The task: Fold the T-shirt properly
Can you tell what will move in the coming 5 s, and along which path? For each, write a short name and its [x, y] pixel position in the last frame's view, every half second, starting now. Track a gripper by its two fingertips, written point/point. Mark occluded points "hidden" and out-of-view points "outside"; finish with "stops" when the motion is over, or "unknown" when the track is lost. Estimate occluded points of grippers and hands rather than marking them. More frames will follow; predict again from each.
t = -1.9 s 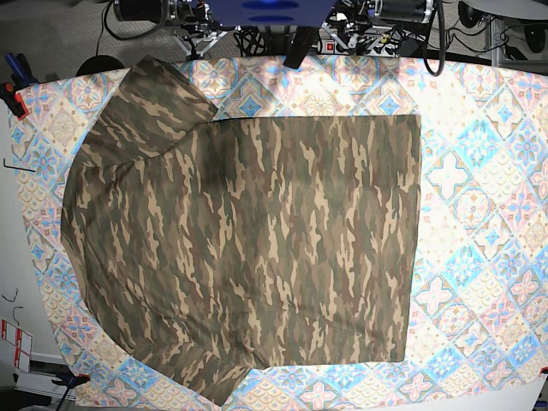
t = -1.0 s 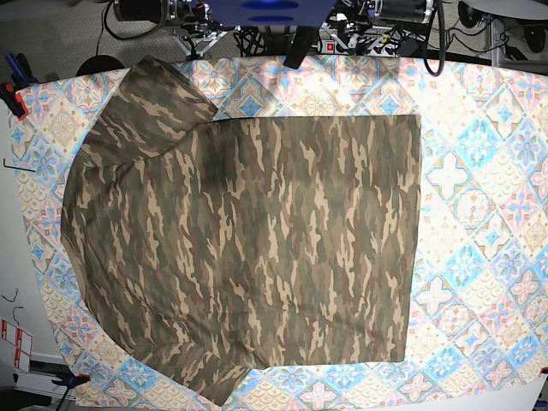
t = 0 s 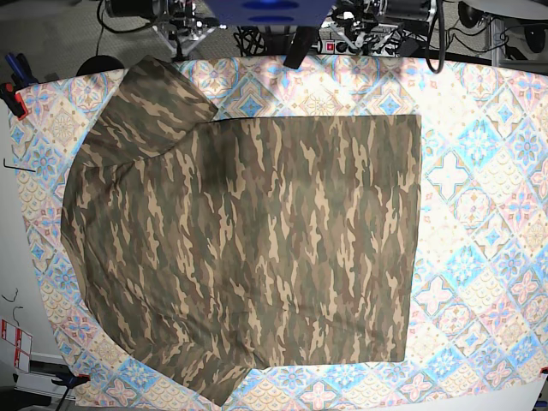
robot's left gripper: [356, 27]/[356, 27] [371, 5]/[370, 5] [383, 23]/[382, 23] [402, 63]/[402, 63] [413, 132]/[413, 132] [424, 164]/[413, 164] [431, 165]/[420, 163] [437, 156]/[426, 153] [438, 153]/[427, 150] [440, 150]/[430, 147] [446, 135]/[436, 133]
robot's right gripper: [194, 25]/[194, 24] [191, 2]/[191, 2] outside outside [129, 62]/[128, 62] [122, 107]/[122, 107] [111, 130]/[103, 124] [129, 110]/[114, 92] [146, 117]/[126, 105] [171, 108]/[152, 97] [173, 99]/[158, 93]

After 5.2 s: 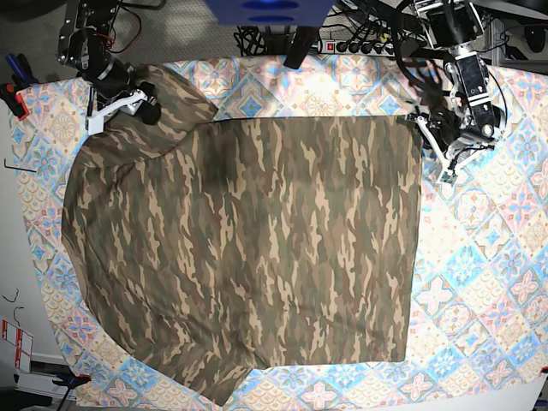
robot's left gripper: [437, 135]/[428, 132] [417, 137]/[408, 134] [416, 129]/[407, 126] [423, 122]/[414, 119] [411, 111]/[402, 108] [429, 98]/[419, 94] [428, 114]/[408, 107] [418, 124]/[400, 117] [435, 124]/[417, 118] [433, 138]/[414, 131] [442, 128]/[423, 124]

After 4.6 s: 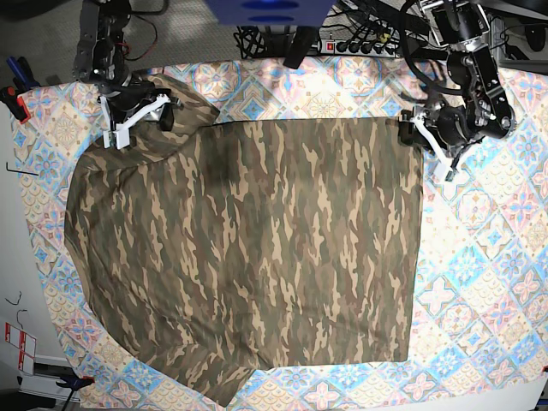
camouflage T-shirt: [241, 237] [241, 237] [241, 237] [241, 238] [245, 235] [253, 223] [261, 217] [264, 226] [263, 240] [260, 256] [261, 261]
robot's left gripper: [423, 134]/[405, 129] [451, 129]/[433, 126] [401, 134]/[382, 128] [391, 130]/[381, 126] [394, 127]/[392, 127] [429, 106]/[427, 106] [447, 117]/[446, 117] [456, 125]/[455, 124] [461, 164]/[459, 164] [458, 197]/[457, 197] [443, 214]/[442, 213]
robot's right gripper: [184, 100]/[166, 99] [184, 100]/[165, 99] [183, 100]/[165, 99] [177, 103]/[167, 103] [170, 105]/[169, 105] [180, 81]/[179, 81] [143, 93]/[142, 93] [127, 108]/[126, 108] [118, 147]/[117, 146] [107, 182]/[106, 181] [103, 209]/[103, 209]

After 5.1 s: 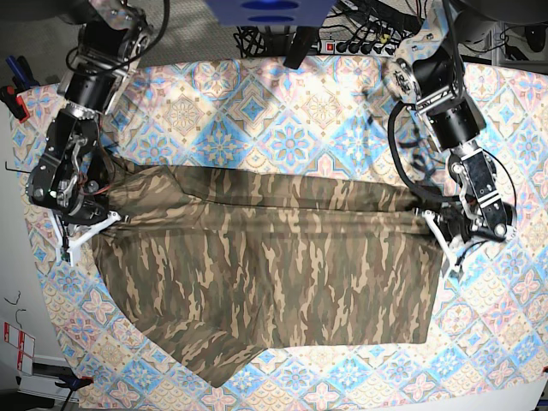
robot's left gripper: [445, 222]/[444, 222] [424, 242]/[423, 242] [430, 256]/[429, 256] [447, 249]/[418, 252] [446, 241]/[415, 244] [460, 251]/[428, 254] [472, 254]/[440, 257] [478, 276]/[442, 274] [463, 228]/[430, 222] [490, 224]/[457, 218] [485, 221]/[453, 215]
robot's right gripper: [105, 214]/[104, 214] [115, 241]/[115, 240] [122, 258]/[121, 258] [126, 276]/[119, 274] [128, 292]/[99, 287] [126, 307]/[82, 299] [133, 288]/[88, 282] [137, 253]/[93, 248] [118, 217]/[77, 206] [113, 201]/[77, 186] [135, 209]/[101, 194]

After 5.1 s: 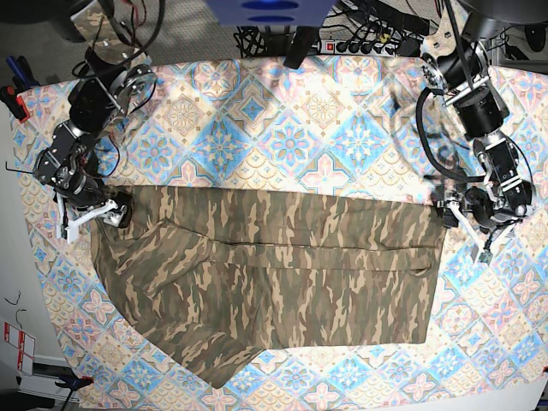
camouflage T-shirt: [263, 271] [263, 271] [263, 271] [262, 271] [253, 253] [248, 229] [245, 208] [241, 193] [243, 188] [246, 184] [247, 179]
robot's left gripper: [479, 218]/[447, 212] [459, 216]/[429, 212] [433, 219]/[404, 215] [409, 214]/[405, 213] [408, 192]/[406, 191] [417, 151]/[415, 150] [418, 132]/[415, 132] [425, 117]/[422, 117] [428, 107]/[426, 106] [436, 96]/[433, 95] [438, 83]/[436, 82]
robot's right gripper: [137, 208]/[102, 194] [137, 207]/[102, 193] [137, 207]/[103, 193] [131, 192]/[127, 191] [106, 172]/[104, 171] [100, 142]/[97, 142] [88, 105]/[85, 104] [86, 104]/[83, 103] [86, 108]/[83, 108] [85, 105]/[82, 104] [86, 103]/[83, 103]

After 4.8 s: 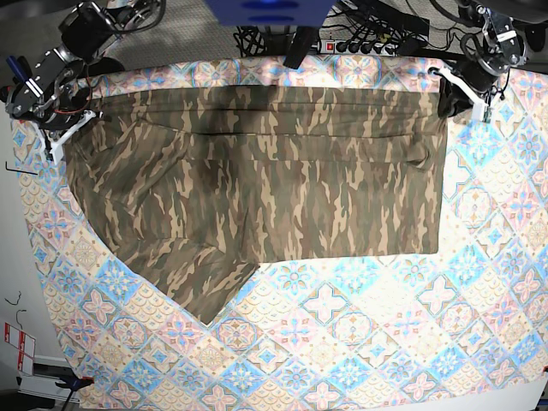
camouflage T-shirt: [247, 181] [246, 176] [244, 172] stops
robot's left gripper: [437, 89]/[435, 88] [439, 85]/[435, 84] [449, 89]/[429, 86] [470, 97]/[448, 93] [497, 111]/[471, 103] [494, 173]/[468, 164] [490, 173]/[465, 165] [490, 171]/[464, 163] [492, 203]/[466, 196] [450, 220]/[426, 213] [428, 215]/[405, 210]
robot's right gripper: [86, 103]/[83, 103] [90, 104]/[80, 102] [73, 104]/[51, 101] [67, 134]/[43, 135] [61, 182]/[37, 183] [95, 222]/[72, 224] [122, 235]/[91, 236] [134, 228]/[104, 228] [145, 226]/[114, 229] [149, 227]/[118, 230] [133, 231]/[104, 228]

